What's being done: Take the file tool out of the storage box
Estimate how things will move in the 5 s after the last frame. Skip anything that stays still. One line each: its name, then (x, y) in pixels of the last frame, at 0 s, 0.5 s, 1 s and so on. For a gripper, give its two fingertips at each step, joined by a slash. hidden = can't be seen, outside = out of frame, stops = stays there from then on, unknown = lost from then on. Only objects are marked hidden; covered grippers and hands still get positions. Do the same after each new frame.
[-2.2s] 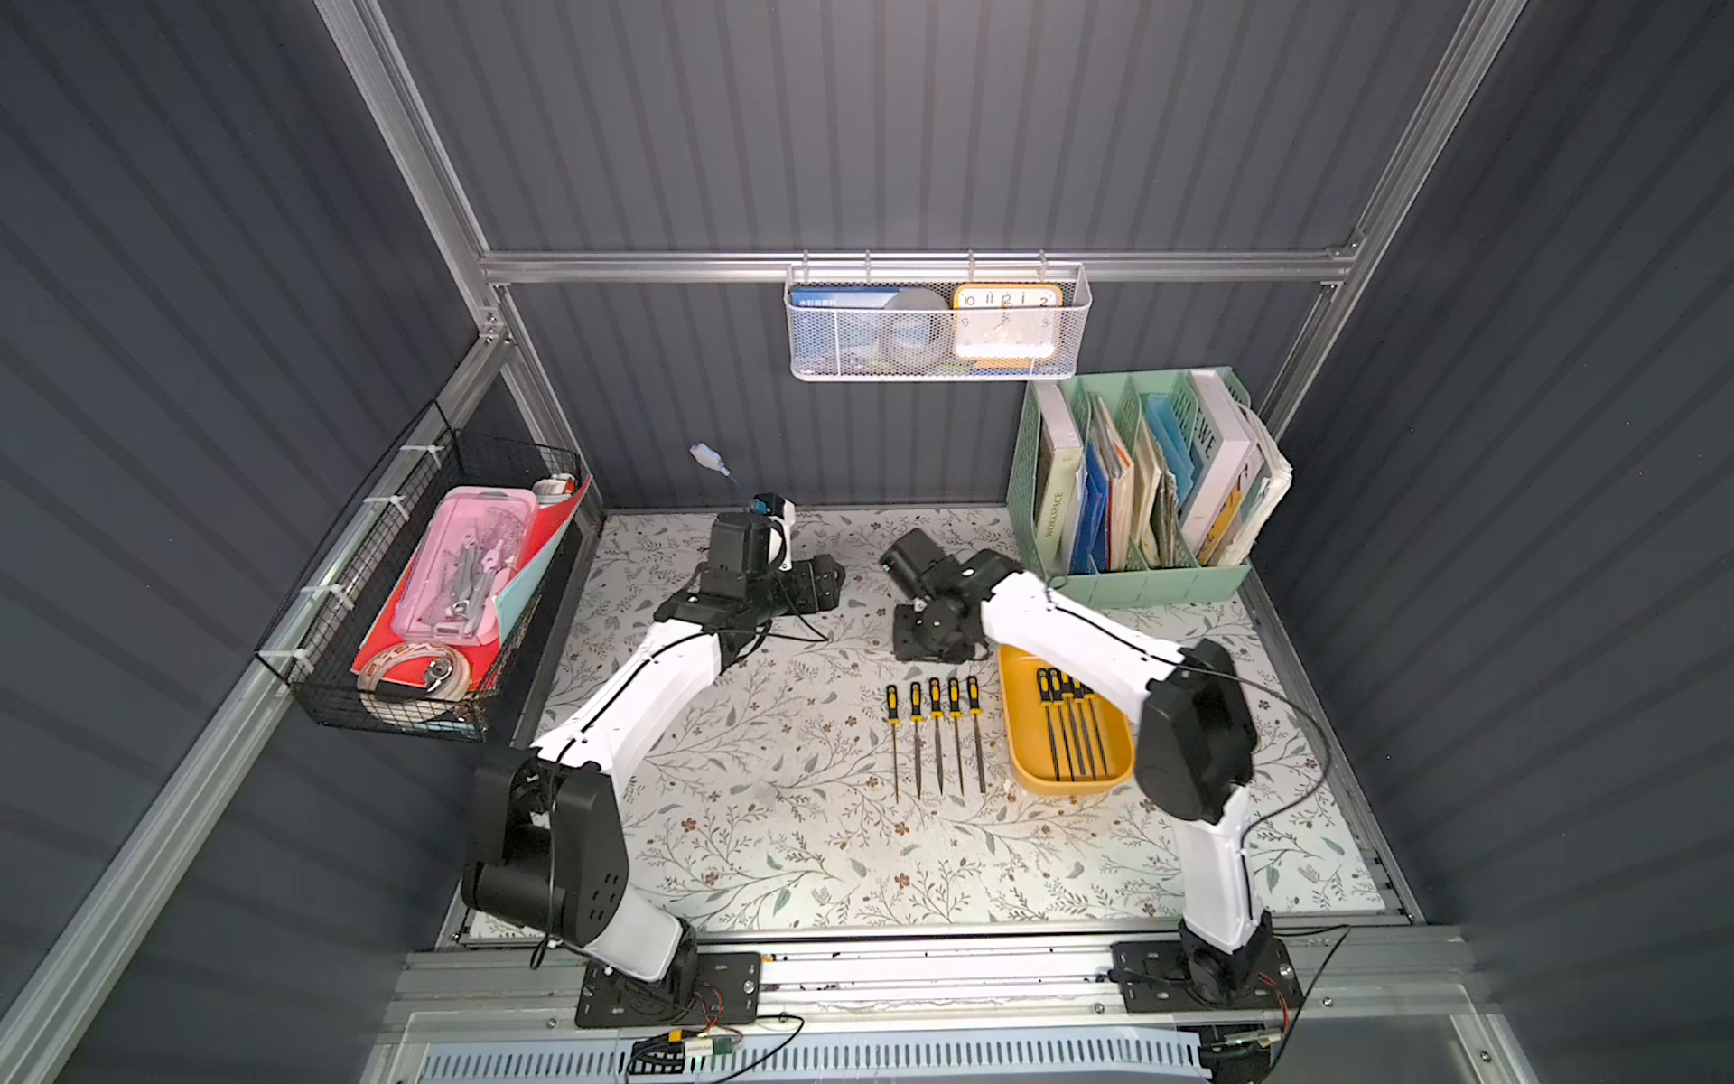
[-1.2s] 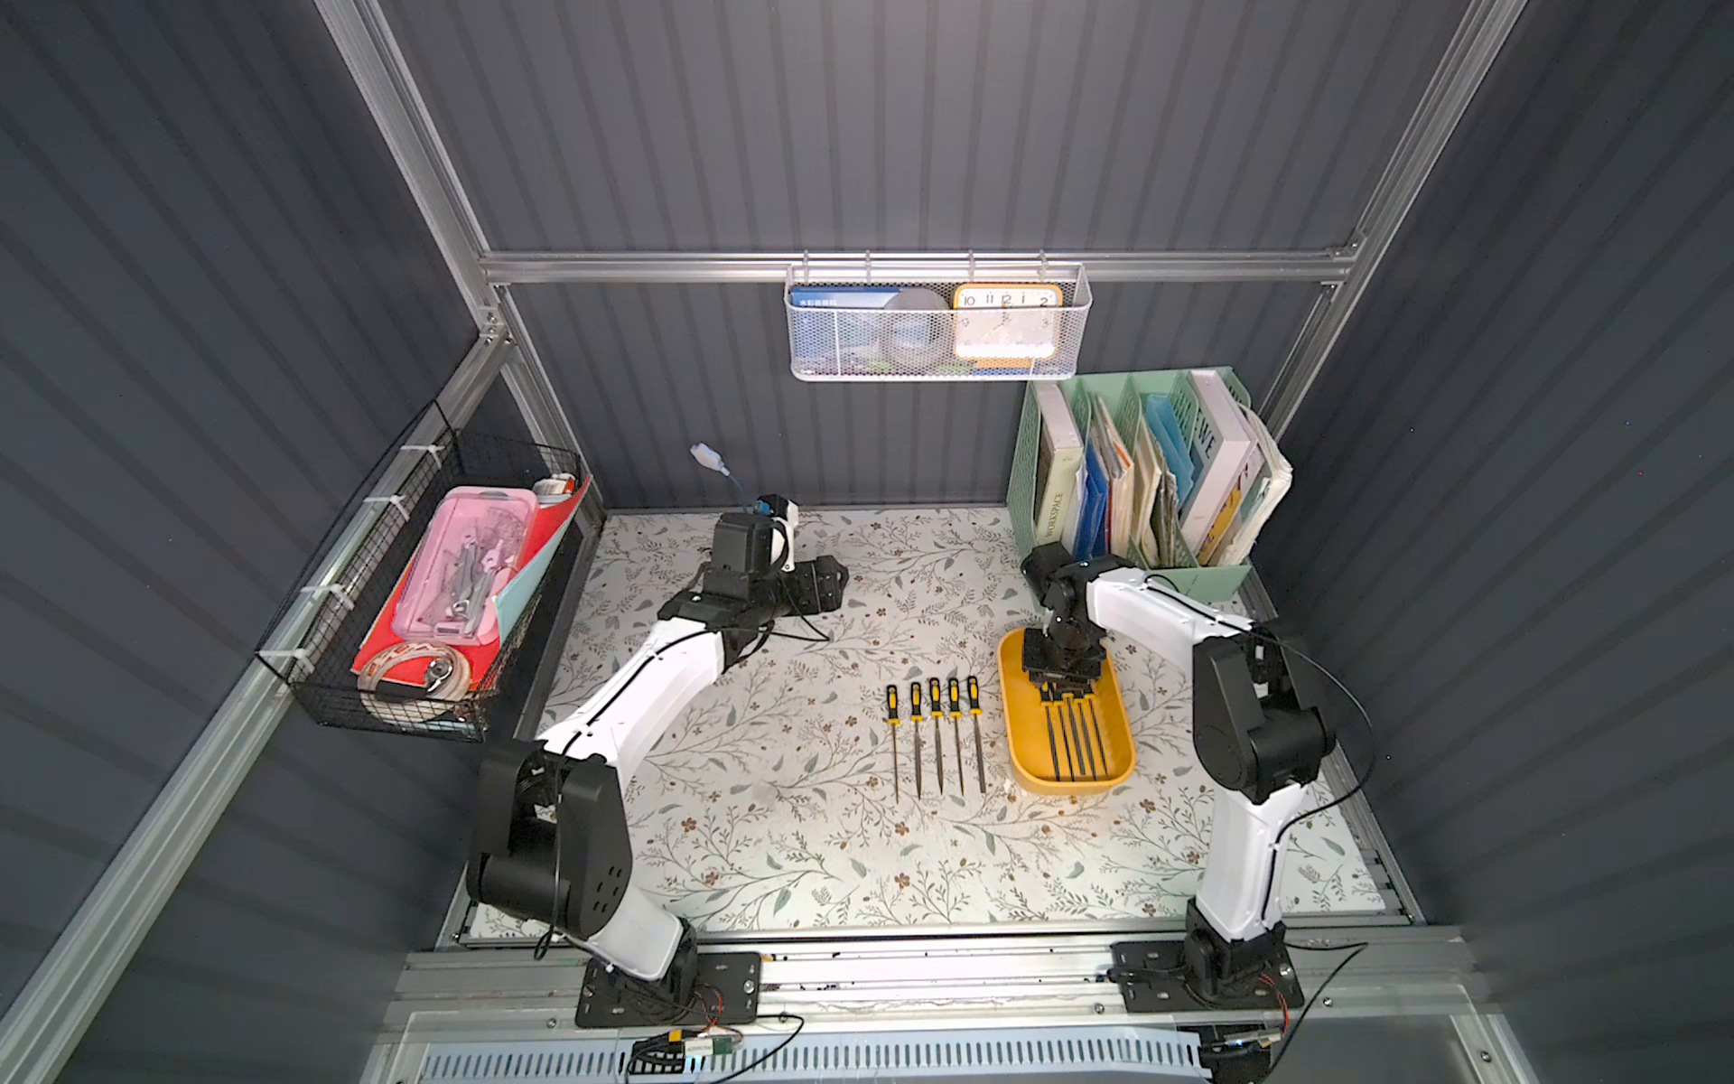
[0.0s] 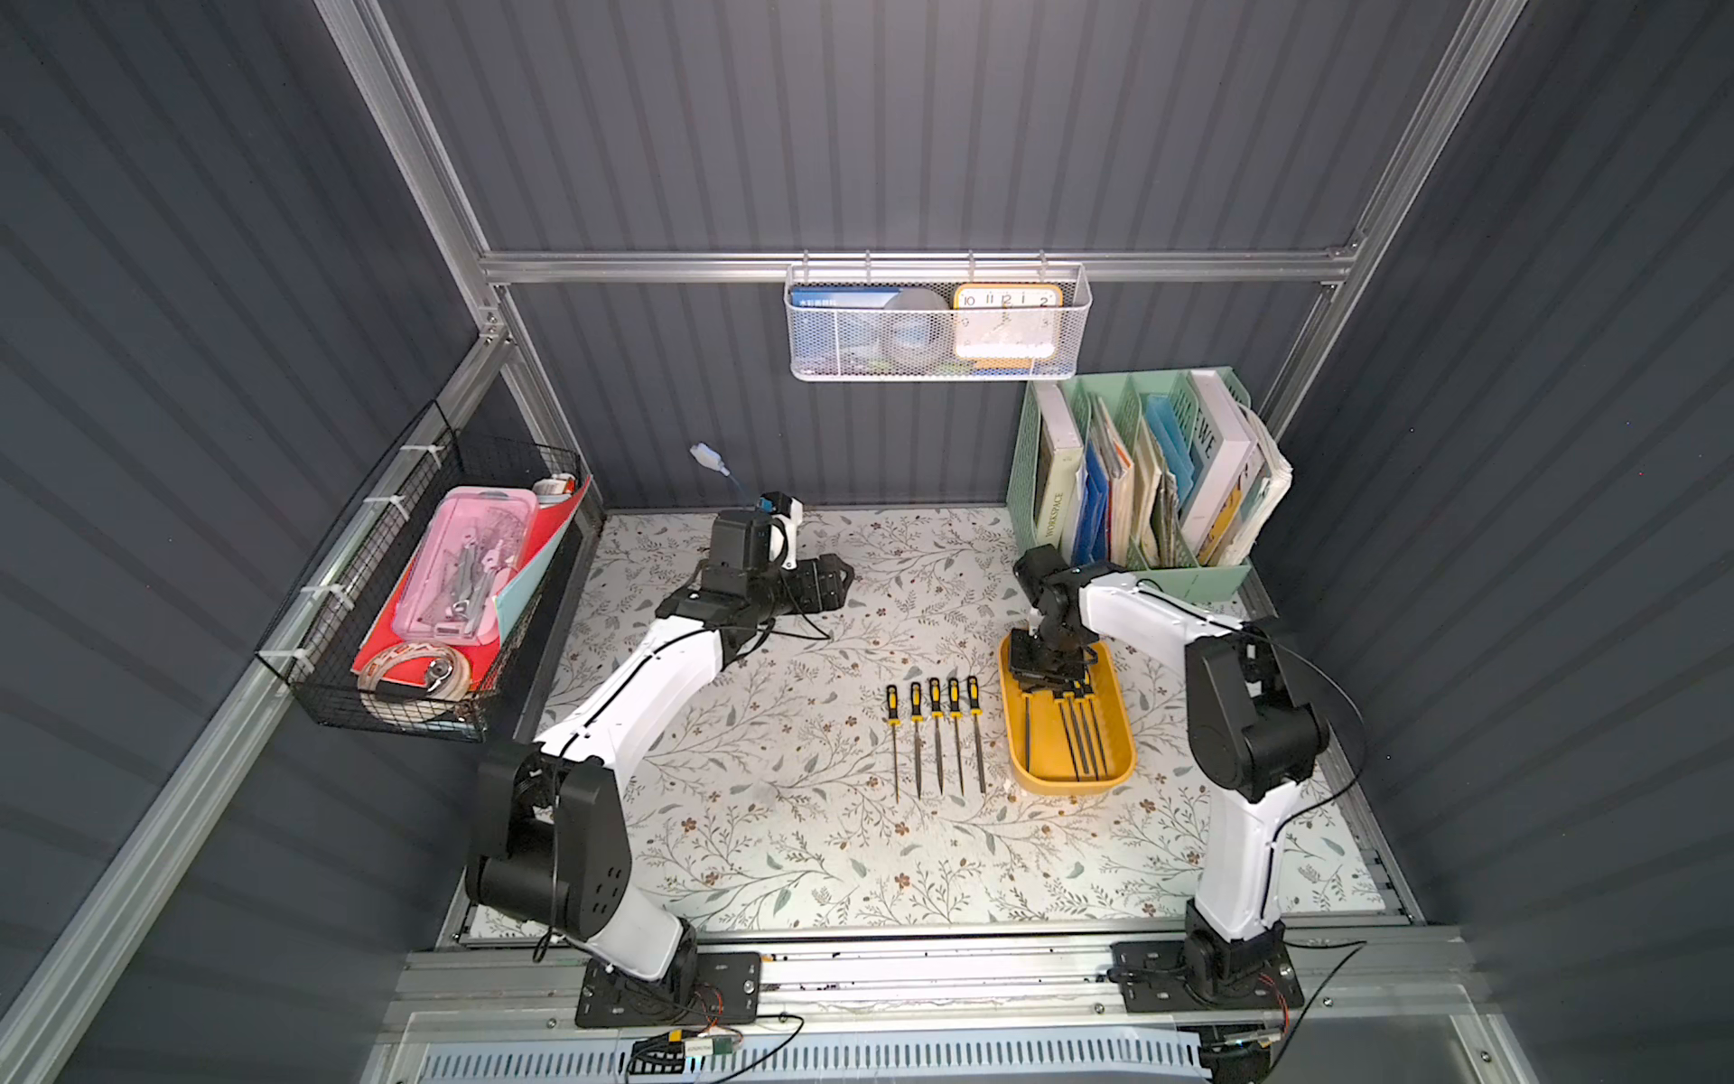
file with black and yellow handle: (1030, 710) (959, 621) (918, 618) (905, 623) (894, 631) (877, 667) (868, 702) (871, 730) stops
robot's left gripper: (803, 571)/(850, 568) (884, 545)/(909, 551) (905, 554)/(915, 559) (908, 567)/(913, 569) (899, 563)/(903, 563) (843, 608)/(850, 606) (862, 664)/(869, 663) (872, 674)/(879, 672) (869, 679)/(884, 676) (863, 663)/(885, 659) (869, 626)/(892, 622)
robot's right gripper: (1022, 685)/(1030, 686) (953, 594)/(956, 597) (914, 595)/(916, 597) (898, 584)/(900, 586) (898, 586)/(907, 593) (973, 602)/(1004, 613) (997, 631)/(1031, 641) (1039, 645)/(1067, 651) (1050, 659)/(1075, 663) (1045, 681)/(1066, 683) (1042, 691)/(1062, 692)

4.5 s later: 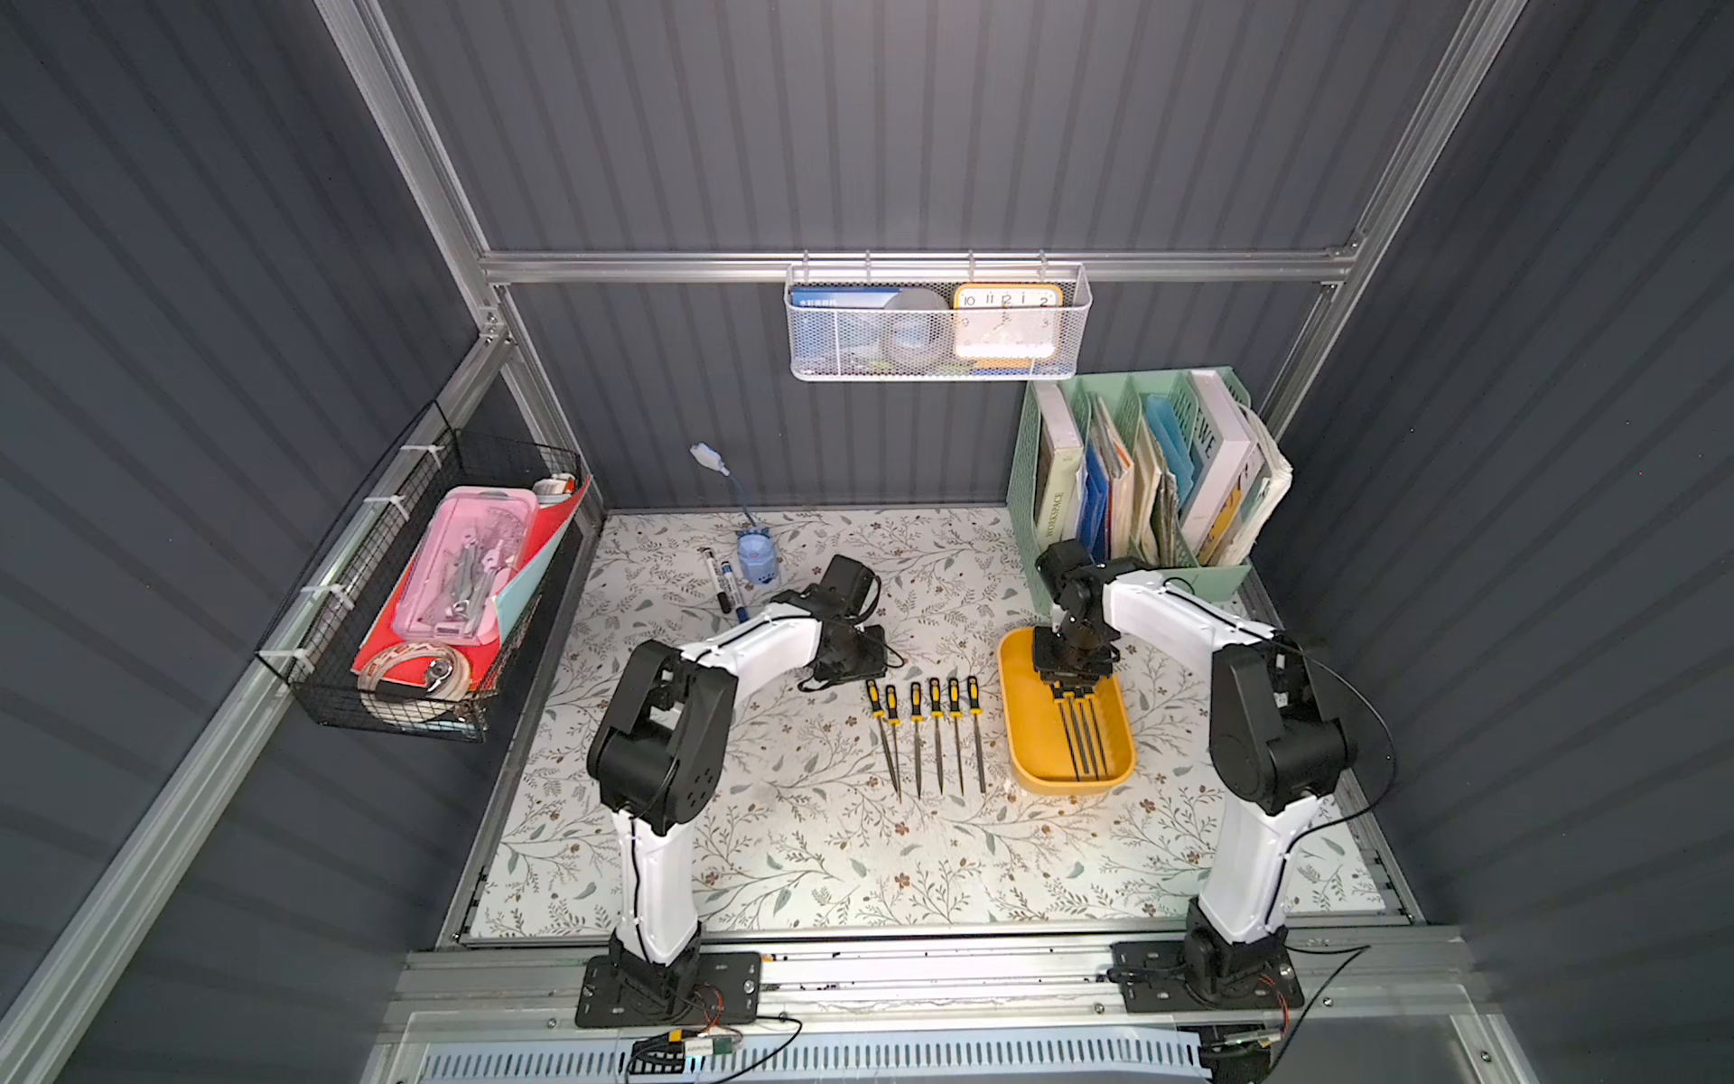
file with black and yellow handle: (1062, 718) (1054, 715) (1046, 713) (1000, 656) (948, 635) (927, 637) (867, 677) (851, 711) (851, 730) stops
robot's left gripper: (863, 663)/(885, 659) (869, 626)/(892, 622) (874, 575)/(899, 570) (932, 562)/(948, 565) (942, 566)/(950, 570) (933, 572)/(936, 572) (859, 622)/(866, 620) (838, 662)/(845, 661) (848, 674)/(855, 673) (840, 677)/(862, 672) (841, 646)/(865, 641)
robot's right gripper: (1045, 681)/(1066, 683) (1042, 691)/(1062, 692) (1037, 689)/(1047, 690) (981, 597)/(985, 600) (932, 590)/(934, 593) (928, 588)/(935, 594) (991, 610)/(1018, 621) (1030, 649)/(1063, 658) (1058, 668)/(1087, 672) (1057, 667)/(1080, 669) (1049, 674)/(1069, 676)

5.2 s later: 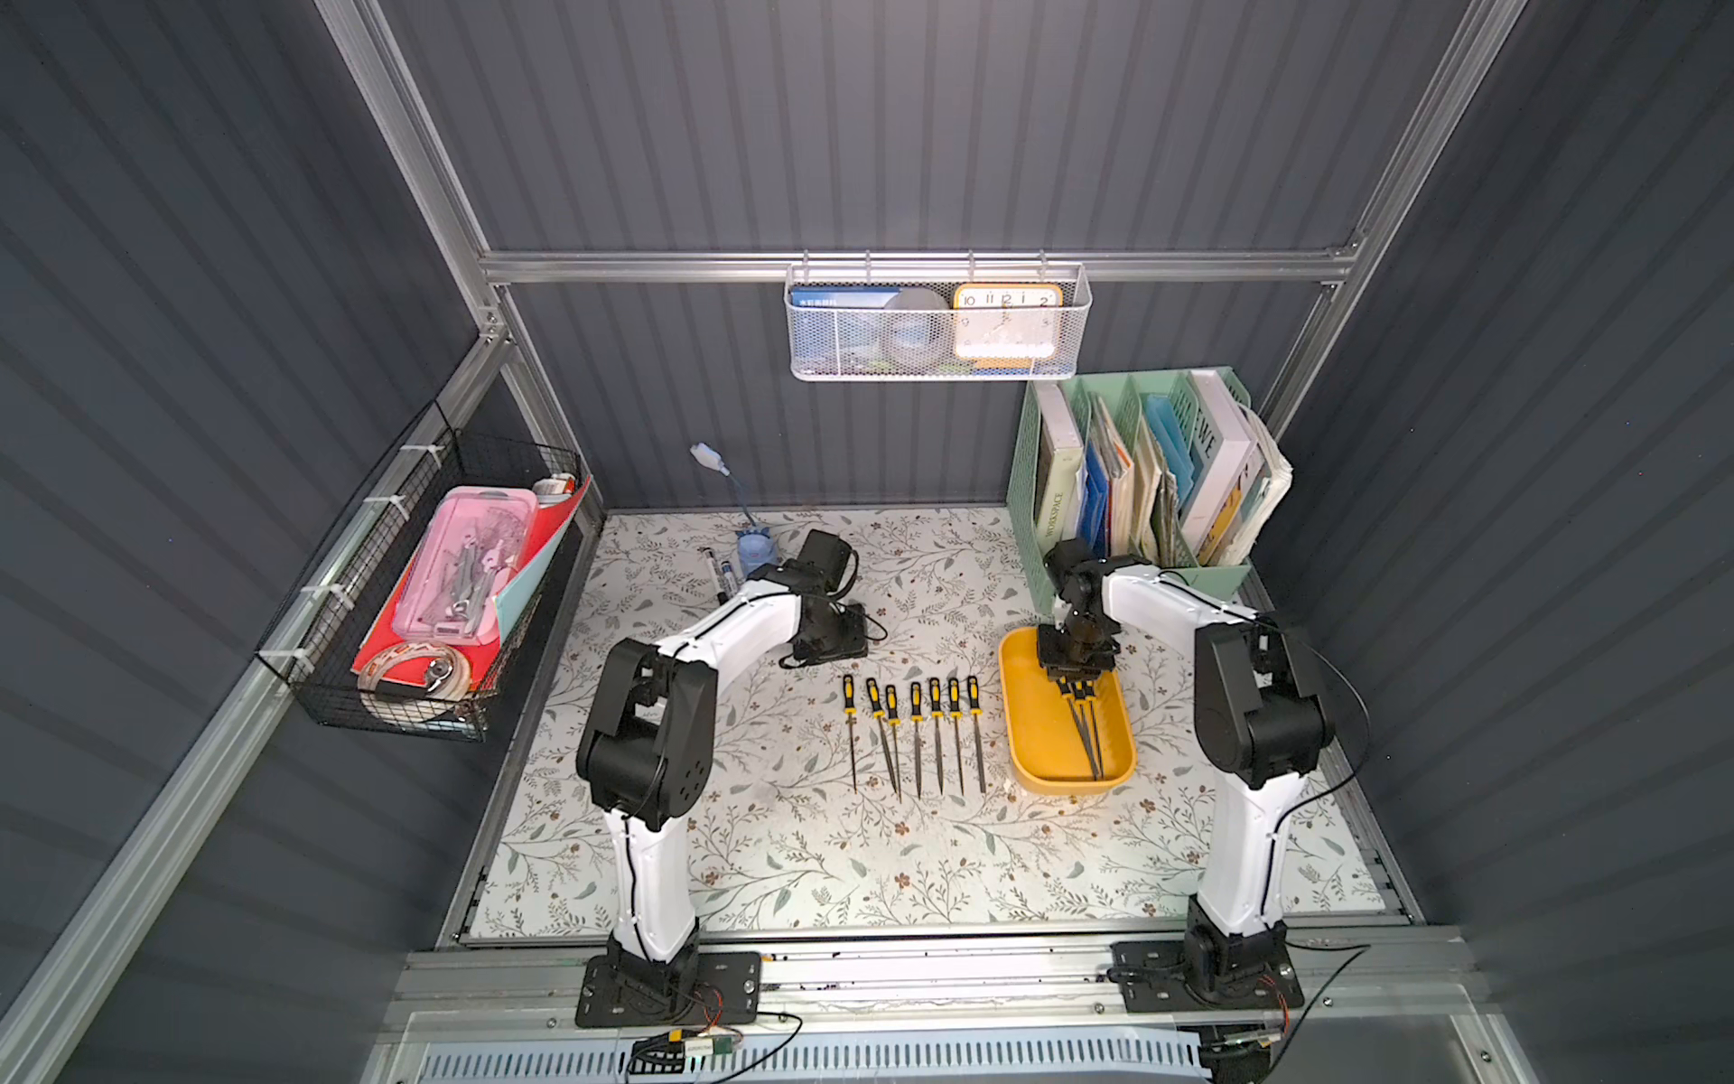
file with black and yellow handle: (1076, 718) (1046, 705) (986, 654) (946, 626) (935, 631) (897, 650) (853, 689) (830, 720) stops
robot's left gripper: (840, 646)/(865, 641) (860, 607)/(884, 601) (918, 547)/(932, 547) (941, 564)/(947, 566) (941, 575)/(943, 576) (901, 585)/(908, 584) (836, 640)/(845, 639) (825, 659)/(834, 658) (821, 669)/(838, 668) (813, 645)/(836, 643) (813, 618)/(838, 616)
robot's right gripper: (1049, 679)/(1066, 680) (1035, 669)/(1043, 670) (968, 595)/(971, 598) (937, 590)/(938, 593) (928, 590)/(928, 593) (947, 582)/(965, 595) (979, 622)/(1010, 633) (1009, 648)/(1045, 658) (1039, 661)/(1077, 668) (1057, 676)/(1090, 679) (1057, 688)/(1081, 689)

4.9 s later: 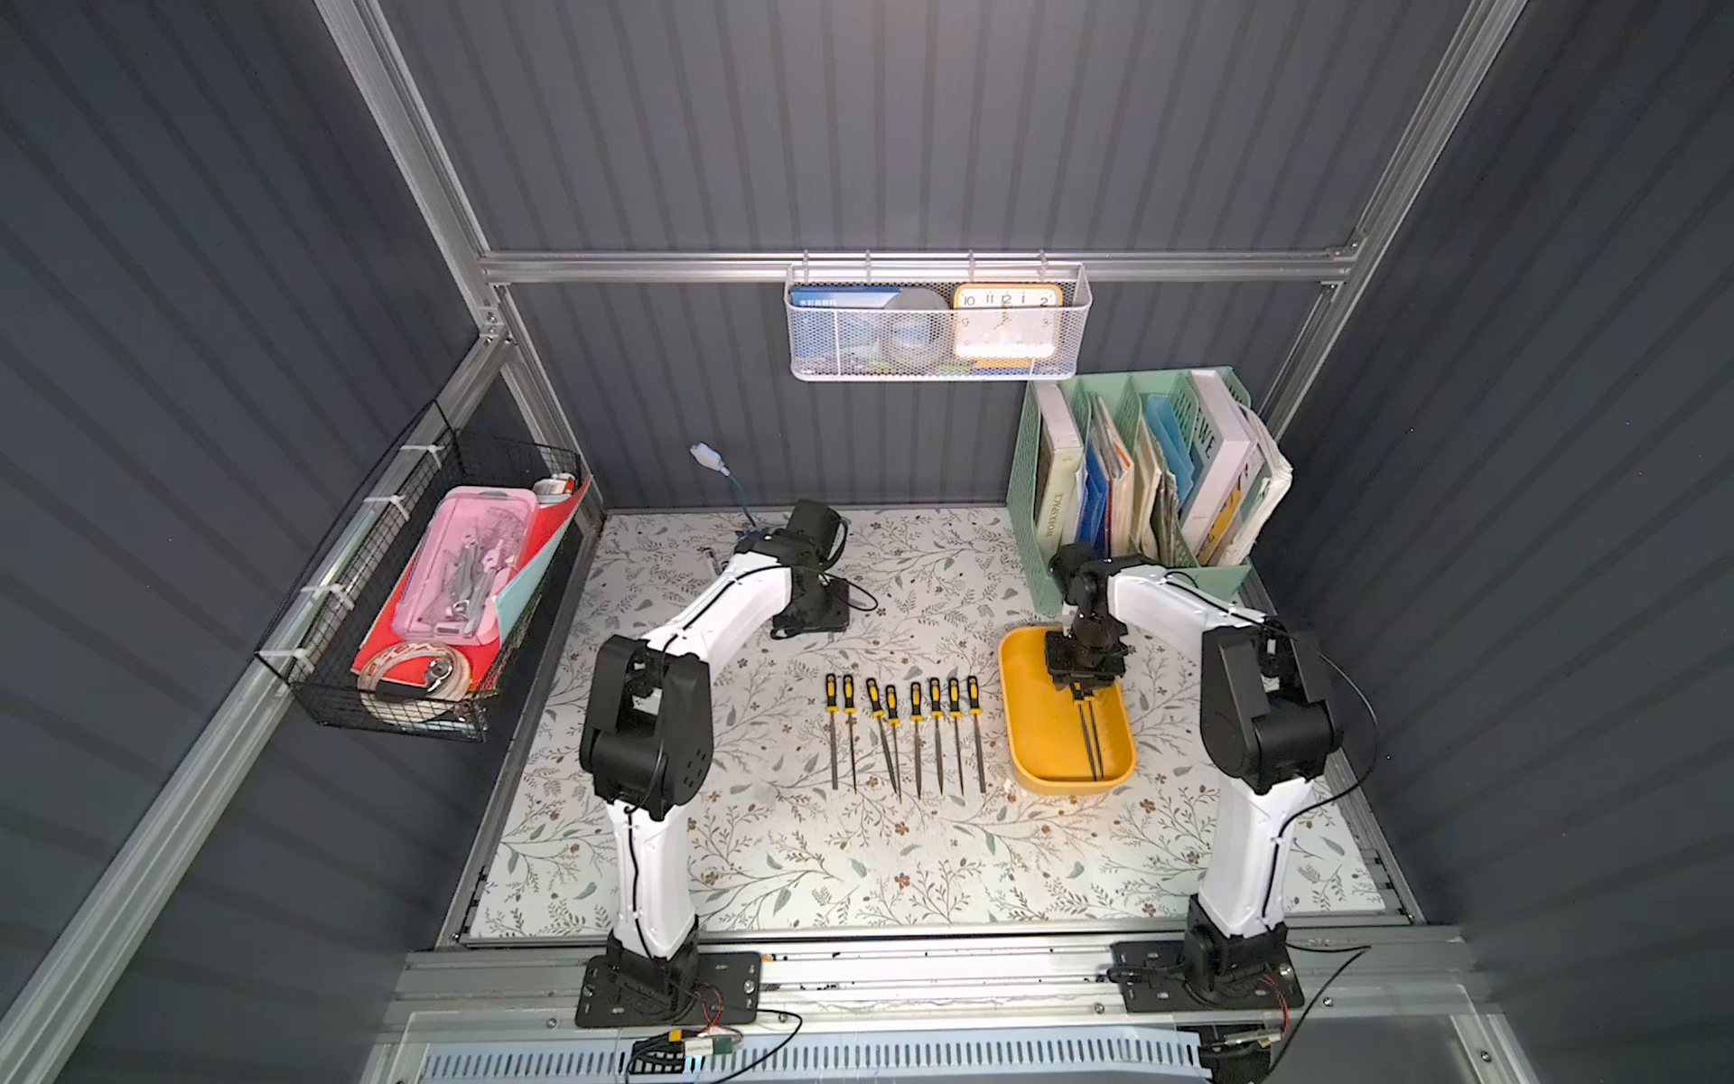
file with black and yellow handle: (1084, 718) (1065, 721) (1036, 669) (983, 650) (957, 643) (955, 638) (928, 649) (857, 680) (809, 710) (808, 726) (810, 726)
robot's left gripper: (813, 618)/(838, 616) (821, 615)/(845, 612) (873, 557)/(895, 553) (928, 548)/(947, 543) (943, 569)/(961, 565) (944, 578)/(959, 575) (940, 583)/(946, 582) (835, 619)/(843, 617) (805, 658)/(813, 656) (802, 669)/(812, 667) (793, 657)/(819, 653)
robot's right gripper: (1057, 688)/(1081, 689) (1059, 693)/(1069, 694) (1033, 636)/(1041, 637) (960, 621)/(966, 621) (942, 607)/(949, 606) (942, 601)/(949, 601) (935, 602)/(961, 601) (988, 584)/(1019, 591) (1012, 614)/(1044, 623) (1045, 650)/(1081, 656) (1056, 680)/(1093, 681)

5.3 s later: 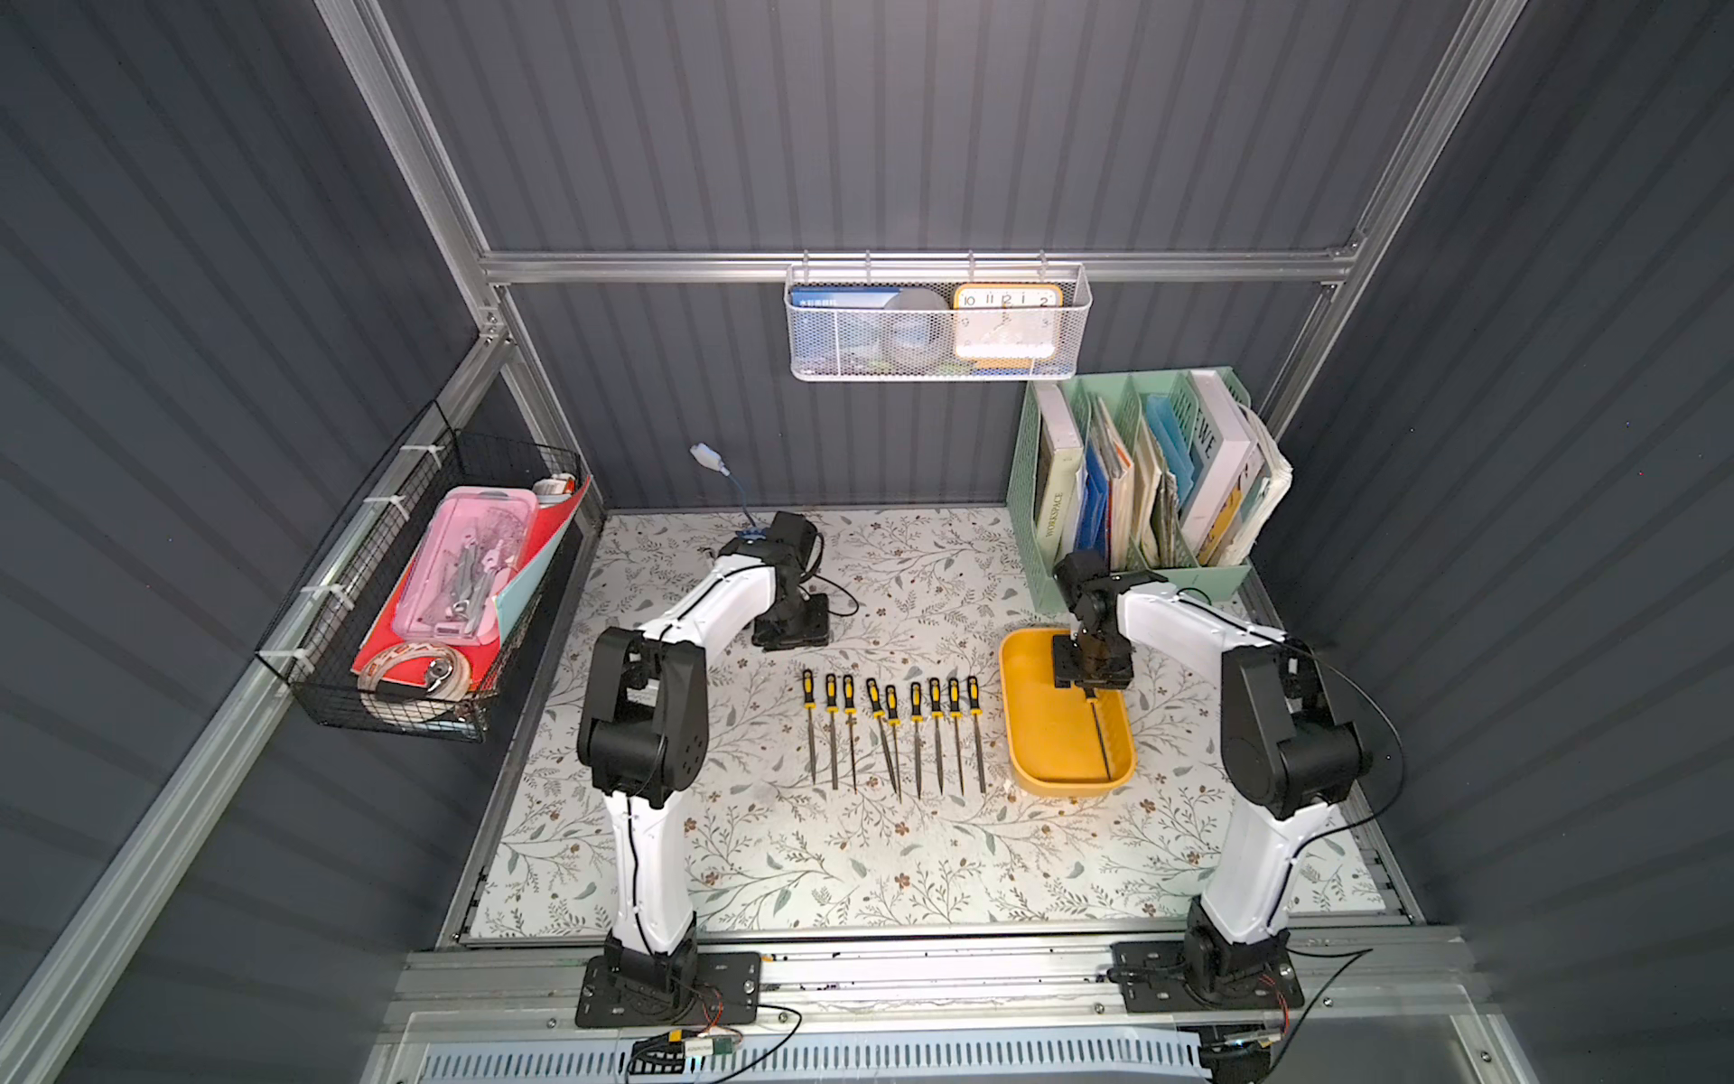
file with black and yellow handle: (1095, 718) (1079, 715) (1048, 708) (970, 629) (929, 628) (923, 627) (900, 639) (818, 688) (795, 719) stops
robot's left gripper: (793, 640)/(820, 636) (792, 631)/(819, 627) (838, 601)/(863, 596) (905, 541)/(918, 541) (929, 563)/(936, 565) (928, 569)/(930, 569) (894, 570)/(899, 569) (812, 633)/(821, 632) (785, 661)/(794, 661) (770, 667)/(793, 665) (738, 603)/(800, 596)
robot's right gripper: (1062, 684)/(1098, 685) (1048, 684)/(1074, 686) (1038, 677)/(1046, 678) (963, 586)/(965, 588) (918, 584)/(920, 586) (914, 583)/(915, 586) (924, 563)/(949, 579) (957, 597)/(997, 613) (966, 620)/(1010, 635) (978, 622)/(1022, 638) (1000, 613)/(1050, 624)

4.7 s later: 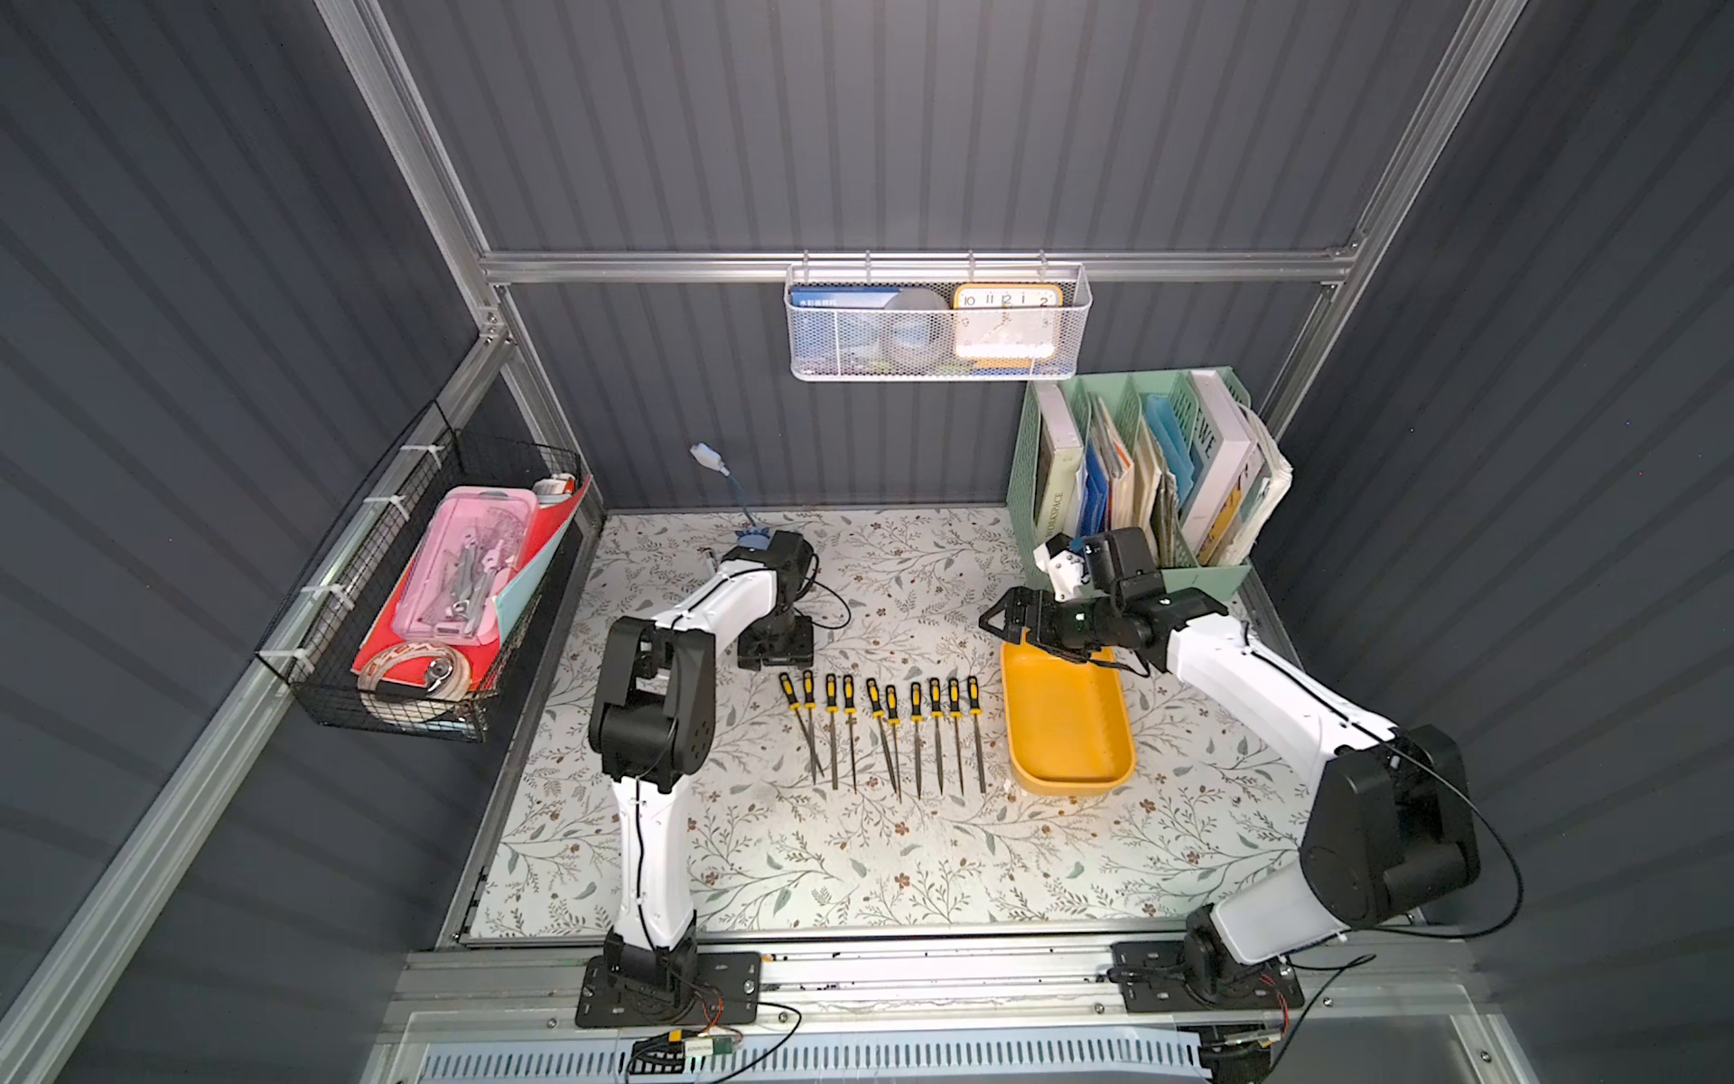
robot's left gripper: (758, 663)/(796, 661) (731, 575)/(794, 563) (759, 680)/(791, 670) (768, 675)/(793, 665) (770, 683)/(793, 674) (772, 688)/(794, 680) (777, 687)/(787, 683) (776, 688)/(785, 685) (782, 687)/(791, 686) (772, 683)/(795, 681) (748, 645)/(809, 635)
robot's right gripper: (981, 622)/(1026, 637) (1002, 615)/(1050, 625) (1000, 630)/(1048, 640) (999, 641)/(1047, 650) (1002, 647)/(1050, 656) (1004, 648)/(1052, 656) (1005, 648)/(1053, 656) (1004, 649)/(1053, 657) (1004, 649)/(1052, 657) (1004, 648)/(1053, 657) (1016, 629)/(1072, 637)

